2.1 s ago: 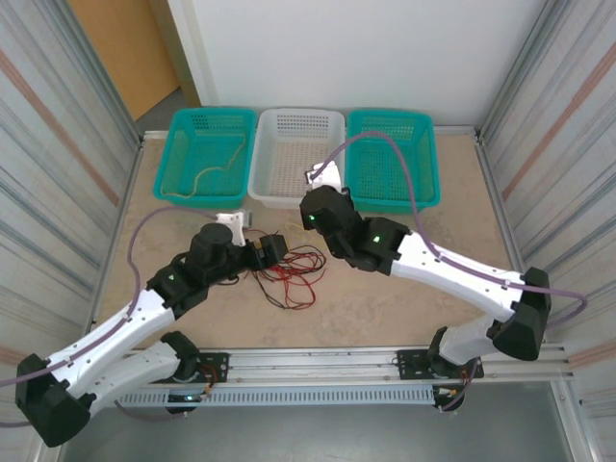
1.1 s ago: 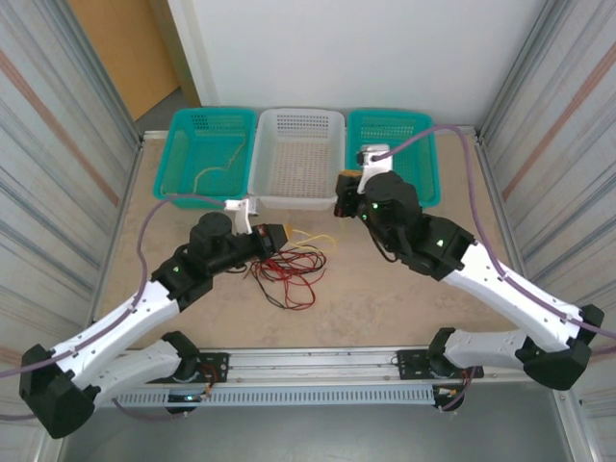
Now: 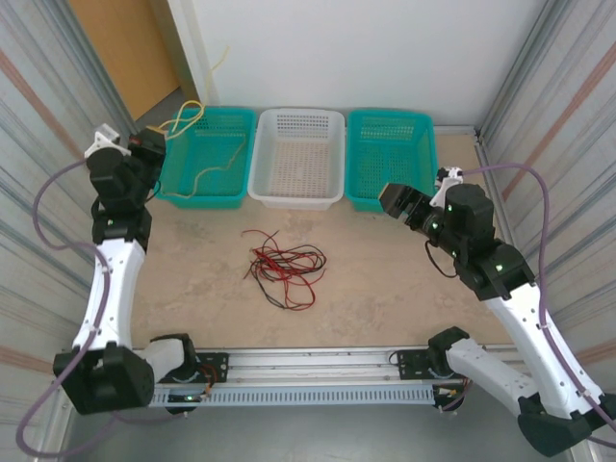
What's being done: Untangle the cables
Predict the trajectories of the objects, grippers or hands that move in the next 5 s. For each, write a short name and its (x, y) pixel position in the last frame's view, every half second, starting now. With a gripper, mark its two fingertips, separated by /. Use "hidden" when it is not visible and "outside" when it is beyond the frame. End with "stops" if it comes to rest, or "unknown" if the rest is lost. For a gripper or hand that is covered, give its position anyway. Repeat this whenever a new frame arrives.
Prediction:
yellow cable: (191, 108) (201, 129) (212, 150) (220, 167) stops
red cable: (282, 262) (282, 262) (282, 262) (282, 262) (282, 262) (282, 262) (282, 262) (283, 252) (291, 193) (307, 124) (339, 143)
robot's left gripper: (159, 131)/(159, 130) (176, 142)/(177, 131) (174, 159)/(189, 132) (262, 218)/(291, 223) (248, 277)/(275, 280) (241, 286)/(264, 285) (221, 287)/(241, 279) (242, 278)/(262, 270) (272, 210)/(288, 213) (311, 195)/(325, 208) (286, 220)/(306, 231)
robot's right gripper: (386, 190)/(411, 201) (365, 216)/(392, 222) (358, 224)/(385, 227) (339, 246)/(371, 244) (329, 271)/(359, 269) (304, 282)/(325, 277) (288, 303)/(293, 300) (290, 279)/(290, 279) (295, 198)/(296, 198) (312, 147)/(312, 147) (359, 132)/(359, 132)

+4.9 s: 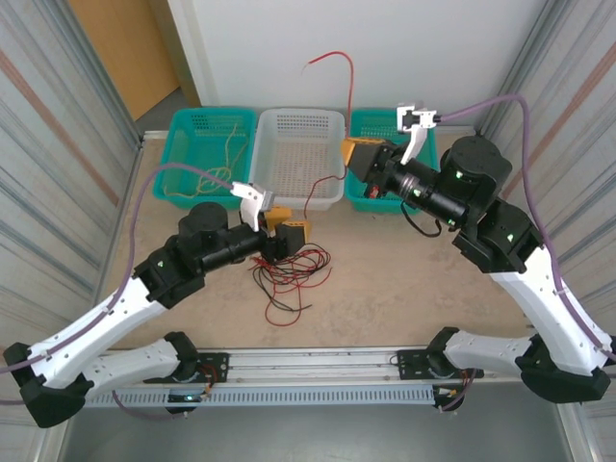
red cable: (332, 140) (366, 156) (399, 173) (397, 168) stops
black cable: (287, 269) (287, 269) (287, 269) (287, 269) (287, 269) (287, 269) (288, 267) (293, 256) (298, 236) (281, 226) (291, 234)
red cable: (291, 284) (291, 284) (291, 284) (291, 284) (291, 284) (291, 284) (293, 281) (305, 279) (328, 284) (317, 302) (317, 300)
black cable: (290, 275) (290, 275) (290, 275) (290, 275) (290, 275) (290, 275) (292, 273) (303, 272) (322, 276) (322, 292) (325, 292)
red cable: (289, 263) (289, 263) (289, 263) (289, 263) (289, 263) (289, 263) (290, 260) (299, 259) (318, 265) (313, 274) (308, 274)
black cable: (295, 262) (295, 262) (295, 262) (295, 262) (295, 262) (295, 262) (296, 260) (302, 256) (310, 252) (300, 260) (308, 267)
robot's left gripper: (292, 213)/(310, 227) (267, 262)/(289, 267) (255, 266)/(279, 269) (251, 281)/(268, 281) (245, 281)/(253, 278) (251, 277)/(258, 273) (255, 277)/(256, 277) (285, 236)/(286, 237) (299, 185)/(300, 186) (267, 198)/(267, 198) (275, 198)/(276, 198)
robot's right gripper: (346, 143)/(347, 143) (408, 91)/(408, 91) (407, 122)/(419, 133) (351, 198)/(369, 199) (335, 259)/(353, 256) (329, 264)/(346, 261) (325, 261)/(343, 259) (317, 258)/(338, 254) (320, 236)/(347, 232) (329, 252)/(354, 250) (303, 235)/(329, 233)

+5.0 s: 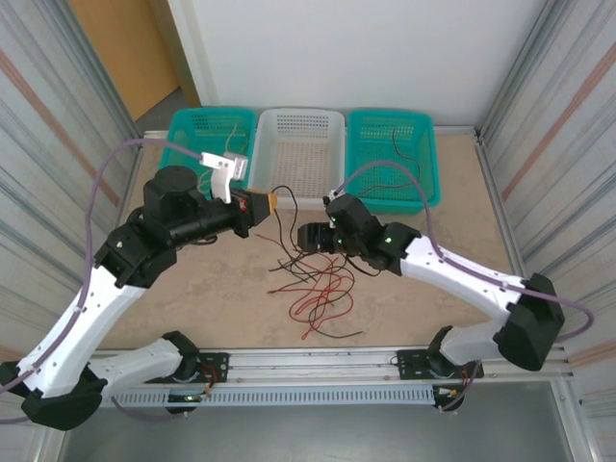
black cable: (291, 234) (287, 214) (284, 190) (286, 152) (294, 121) (301, 158) (304, 172) stops
robot's left gripper: (275, 198)/(276, 199) (255, 171)/(255, 171) (258, 157)/(258, 157) (247, 108)/(248, 108) (265, 74)/(265, 74) (274, 99)/(301, 97) (266, 148)/(290, 149) (264, 250)/(284, 251) (280, 279)/(298, 280) (279, 273)/(296, 272) (270, 277)/(287, 275)
robot's right gripper: (303, 235)/(328, 233) (330, 251)/(355, 251) (318, 240)/(343, 236) (393, 242)/(417, 251) (390, 252)/(414, 260) (378, 256)/(402, 261) (370, 262)/(393, 265) (363, 286)/(380, 288) (327, 309)/(349, 305) (312, 331)/(338, 322) (301, 320)/(329, 314)

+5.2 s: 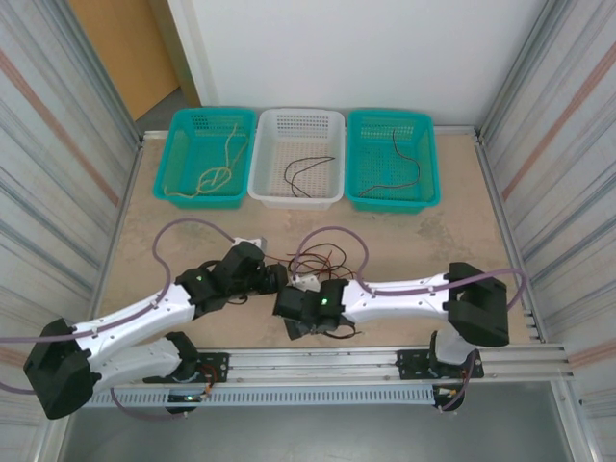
red cable: (317, 297) (316, 295) (316, 292) (321, 292) (319, 292) (318, 294) (318, 287) (322, 250) (330, 228) (343, 215) (363, 192)
black cable: (324, 290) (324, 287) (324, 284) (327, 282) (326, 282) (324, 283) (325, 277) (323, 258) (319, 252) (321, 258) (325, 266)
red cable: (306, 274) (306, 271) (305, 269) (310, 270) (309, 270) (307, 269) (309, 267) (316, 254) (320, 246) (321, 252) (319, 260)
black cable: (311, 271) (312, 267) (313, 263) (316, 262) (315, 261) (315, 261) (316, 258) (314, 250) stops
robot's left gripper: (268, 277)/(285, 275) (260, 278)/(277, 275) (260, 282)/(275, 278) (273, 281)/(289, 279) (265, 279)/(281, 274) (263, 283)/(278, 279) (277, 280)/(294, 277) (307, 279)/(322, 278) (306, 275)/(325, 276) (294, 247)/(317, 257) (305, 241)/(331, 247)
robot's right gripper: (296, 326)/(323, 316) (301, 325)/(322, 305) (313, 303)/(319, 297) (314, 276)/(314, 276) (300, 313)/(315, 297) (303, 304)/(309, 296) (314, 288)/(314, 288) (334, 221)/(334, 221) (341, 197)/(341, 197) (332, 208)/(332, 208) (340, 201)/(340, 201)

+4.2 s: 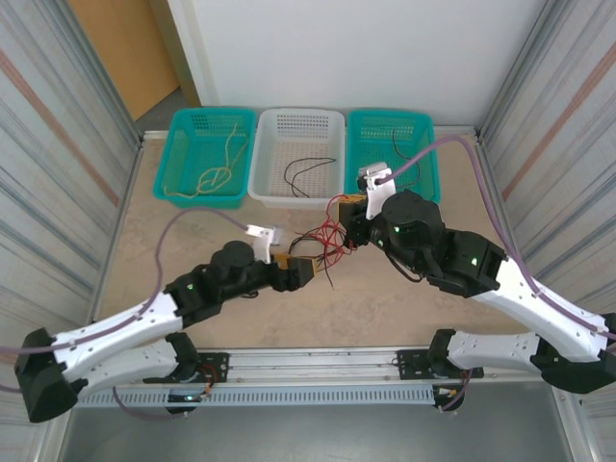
red cable: (331, 229) (351, 206) (371, 182) (391, 159) (397, 133) (390, 160) (389, 175) stops
black cable: (319, 253) (322, 261) (326, 269) (330, 277) (330, 277) (330, 277) (330, 277) (330, 277) (330, 277) (325, 270) (315, 258)
red cable: (321, 247) (320, 255) (319, 263) (318, 271) (318, 271) (318, 271) (318, 271) (318, 271) (318, 271) (313, 274) (304, 279)
black cable: (308, 248) (309, 250) (311, 251) (312, 252) (312, 252) (312, 252) (312, 252) (312, 252) (312, 252) (306, 253) (295, 254)
robot's left gripper: (295, 259)/(316, 265) (302, 237)/(327, 247) (298, 248)/(324, 252) (285, 268)/(309, 269) (286, 266)/(307, 266) (280, 262)/(300, 260) (279, 264)/(297, 263) (292, 274)/(307, 273) (288, 269)/(302, 268) (285, 270)/(300, 269) (287, 240)/(308, 243)
robot's right gripper: (341, 201)/(341, 201) (328, 208)/(328, 208) (357, 189)/(357, 189) (410, 115)/(410, 115) (425, 79)/(425, 79) (409, 103)/(409, 103) (398, 134)/(417, 143) (354, 221)/(375, 222) (359, 263)/(370, 265) (356, 266)/(356, 266) (321, 233)/(321, 233)

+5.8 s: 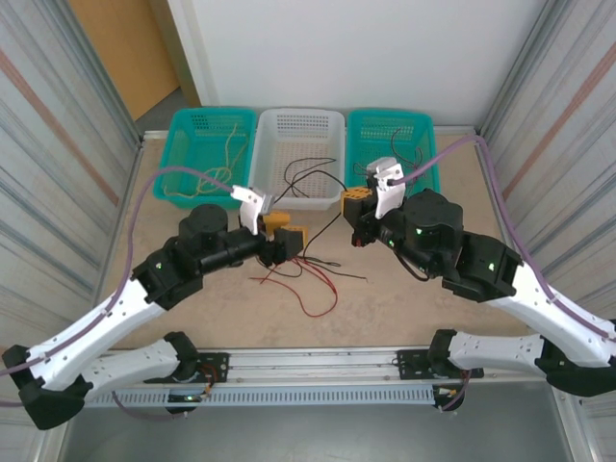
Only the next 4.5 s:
black cable: (322, 219) (322, 210) (335, 203) (335, 207) (334, 196) (312, 139) (307, 159) (301, 162) stops
robot's left gripper: (290, 219)/(308, 232) (307, 227)/(318, 237) (308, 233)/(309, 234) (314, 230)/(323, 238) (318, 223)/(319, 224) (299, 137)/(299, 137) (290, 141)/(304, 142) (273, 170)/(293, 172) (252, 253)/(271, 254) (260, 274)/(276, 272)
robot's right gripper: (345, 194)/(345, 194) (342, 185)/(343, 185) (367, 179)/(367, 179) (366, 182)/(366, 182) (371, 181)/(382, 181) (395, 221)/(412, 224) (406, 243)/(423, 245) (403, 251)/(420, 254) (354, 266)/(377, 266) (334, 274)/(356, 273)

